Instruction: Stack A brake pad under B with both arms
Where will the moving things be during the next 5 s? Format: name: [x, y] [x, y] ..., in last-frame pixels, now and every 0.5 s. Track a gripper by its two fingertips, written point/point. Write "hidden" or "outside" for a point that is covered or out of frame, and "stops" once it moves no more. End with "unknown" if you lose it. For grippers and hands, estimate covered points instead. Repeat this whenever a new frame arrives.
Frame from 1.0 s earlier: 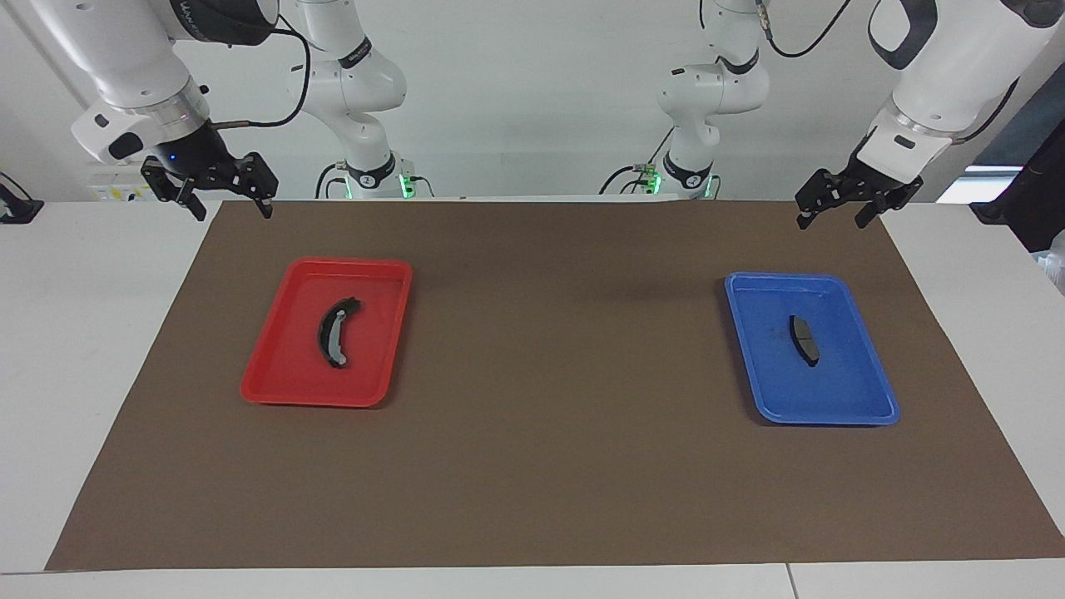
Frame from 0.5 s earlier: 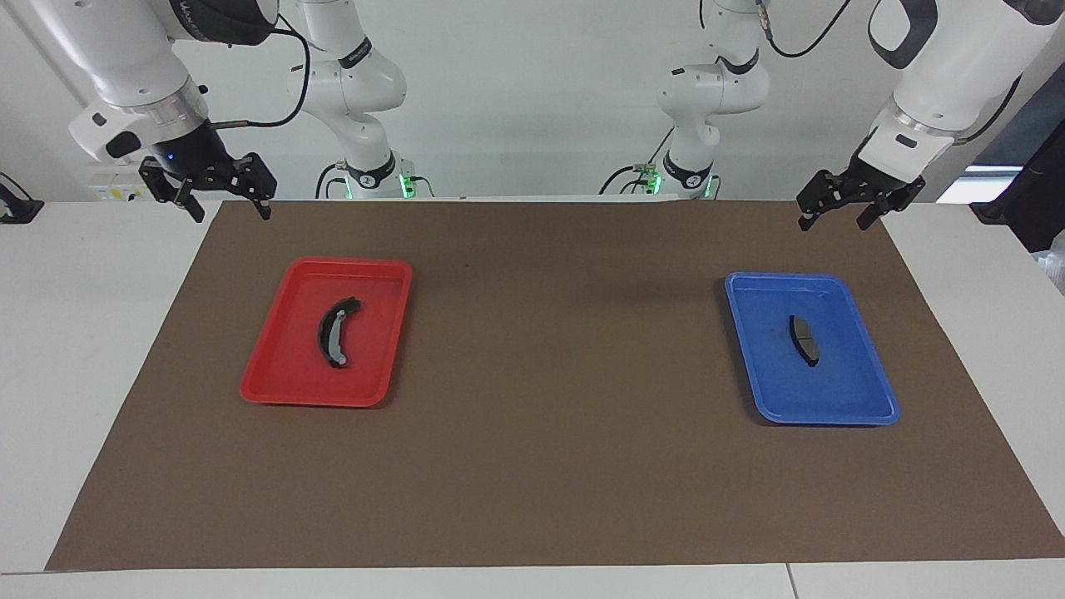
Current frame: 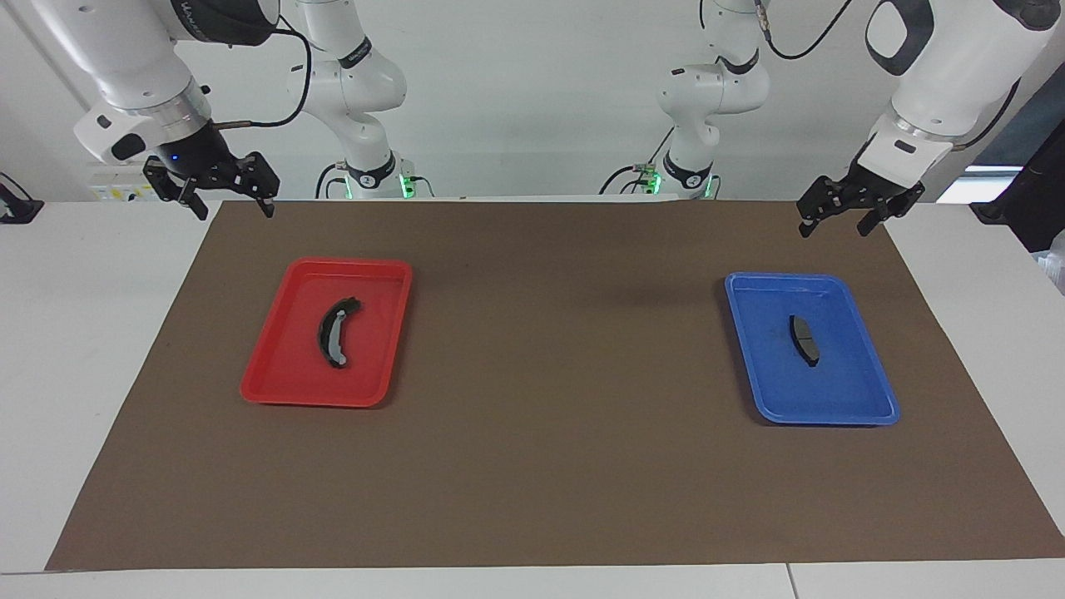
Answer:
long curved brake pad with grey stripe: [336, 333] [336, 333] [336, 333] [336, 333] [336, 333] [336, 333] [335, 333] [318, 317] [304, 275] [324, 258] [348, 264]
small dark brake pad: [804, 339] [804, 339] [804, 339] [804, 339] [804, 339] [803, 335] [758, 334] [672, 343] [613, 353] [603, 356] [602, 356]
robot's left gripper: [809, 231]/[862, 230] [812, 278]/[863, 278] [815, 321]/[859, 319] [797, 342]/[836, 341] [797, 345]/[819, 345] [801, 337]/[819, 337] [750, 335]/[768, 334] [656, 348]/[674, 346] [601, 361]/[619, 359] [592, 361]/[611, 360] [581, 361]/[624, 359]
robot's right gripper: [206, 216]/[268, 214] [218, 215]/[279, 212] [239, 257]/[296, 253] [303, 309]/[353, 303] [306, 325]/[354, 321] [306, 333]/[352, 330] [315, 338]/[342, 337] [309, 330]/[331, 329] [274, 249]/[300, 245] [316, 259]/[342, 254] [321, 263]/[346, 258]

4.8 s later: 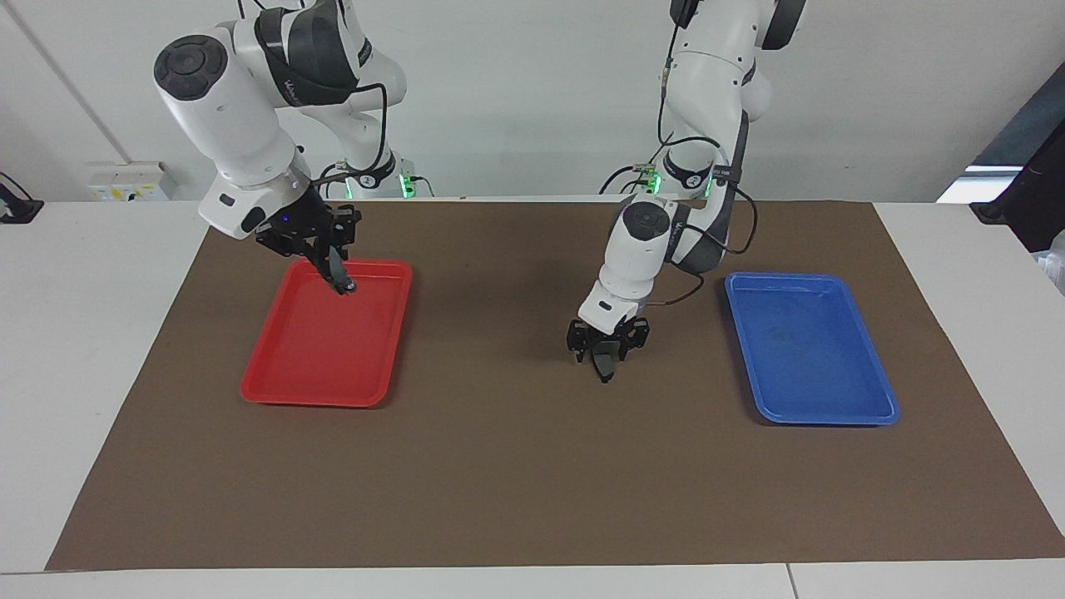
long curved brake pad with grey stripe: [333, 263] [371, 265] [493, 298] [563, 330] [593, 348] [597, 352] stops
robot's left gripper: [581, 360]/[618, 358] [617, 355]/[660, 349] [713, 317]/[758, 308] [807, 258]/[859, 253] [825, 237]/[878, 236] stops
robot's right gripper: [318, 262]/[343, 257] [351, 266]/[376, 261] [479, 294]/[503, 291] [554, 328]/[575, 325] [571, 360]/[592, 356] [578, 359]/[598, 356] [583, 358]/[603, 354] [570, 360]/[614, 353] [456, 352]/[511, 356] [235, 251]/[294, 257] [193, 202]/[255, 203]

